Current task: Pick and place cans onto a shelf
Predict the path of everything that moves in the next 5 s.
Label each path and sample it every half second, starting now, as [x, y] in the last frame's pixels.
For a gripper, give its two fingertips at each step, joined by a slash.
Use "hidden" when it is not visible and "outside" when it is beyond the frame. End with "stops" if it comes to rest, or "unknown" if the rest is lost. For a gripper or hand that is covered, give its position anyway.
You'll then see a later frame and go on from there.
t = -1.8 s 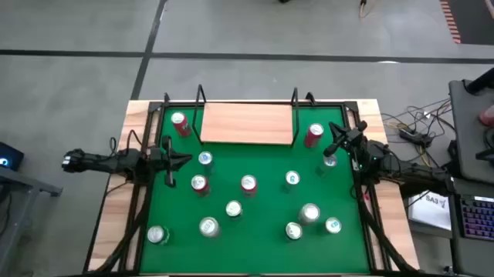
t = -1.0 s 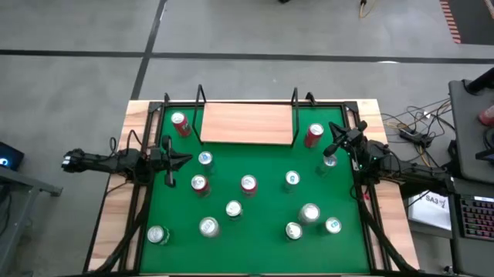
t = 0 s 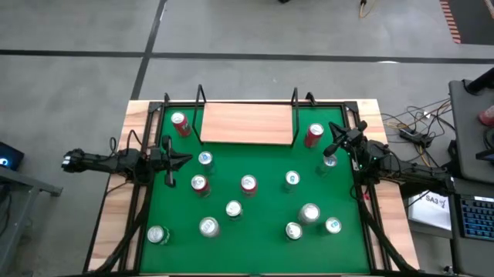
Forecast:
robot's left gripper: [193, 156]/[193, 156] [193, 156]/[193, 156] [193, 156]/[193, 156] [176, 148]/[176, 148] [189, 145]/[189, 145] [191, 152]/[191, 152] [198, 159]/[199, 162] [200, 150]/[204, 164] [205, 148]/[208, 163] stops
robot's right gripper: [326, 125]/[326, 124] [326, 125]/[326, 124] [324, 125]/[324, 125] [319, 129]/[319, 129] [306, 124]/[306, 124] [307, 130]/[307, 130] [305, 138]/[305, 138] [305, 143]/[305, 143] stops

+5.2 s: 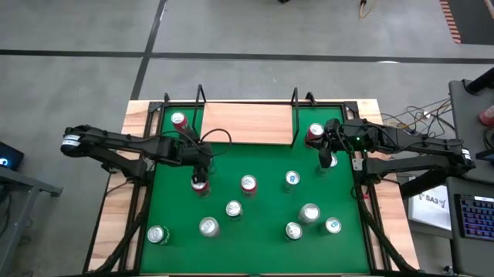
green soda can: [208, 162] [208, 162] [209, 162] [211, 162] [216, 151] [224, 129] [221, 122] stops
robot's left gripper: [205, 150]/[208, 165] [206, 152]/[210, 165] [208, 154]/[211, 165] [212, 153]/[215, 164] [218, 139]/[219, 152] [225, 119]/[224, 132] [221, 110]/[219, 121] stops

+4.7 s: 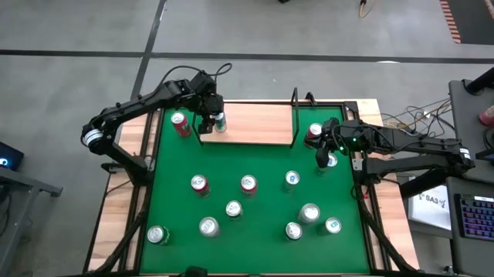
robot's left gripper: [220, 110]/[219, 121] [219, 114]/[218, 125] [219, 115]/[218, 126] [219, 114]/[218, 127] [220, 108]/[219, 122] [219, 108]/[221, 119] [221, 126]/[222, 129] [230, 132]/[231, 133] [223, 125]/[224, 127] [211, 133]/[211, 135] [216, 133]/[217, 135]
robot's right gripper: [303, 141]/[303, 141] [303, 141]/[303, 141] [303, 141]/[303, 141] [303, 141]/[303, 141] [300, 137]/[300, 137] [291, 133]/[291, 133] [273, 131]/[273, 131] [262, 141]/[262, 141] [250, 127]/[250, 127] [235, 113]/[235, 113] [231, 104]/[231, 104]

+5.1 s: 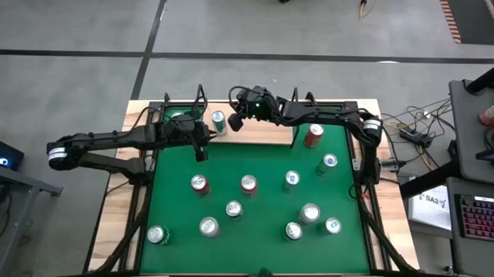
robot's right gripper: [230, 104]/[230, 104] [227, 108]/[227, 108] [223, 113]/[223, 113] [221, 118]/[221, 118] [221, 123]/[221, 123] [224, 119]/[224, 119] [223, 113]/[223, 113] [218, 125]/[218, 125] [224, 113]/[224, 113] [220, 116]/[220, 116] [220, 124]/[220, 124]

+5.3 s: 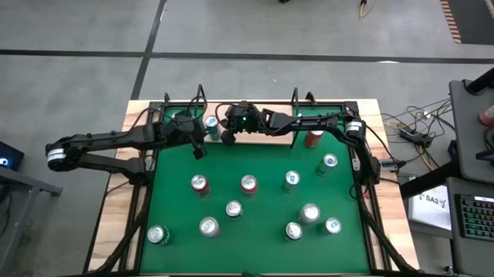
robot's right gripper: [222, 119]/[222, 119] [220, 121]/[220, 121] [220, 127]/[220, 127] [223, 126]/[223, 125] [223, 124]/[223, 124] [219, 128]/[219, 128] [213, 129]/[213, 129] [211, 125]/[211, 125] [220, 127]/[220, 127] stops

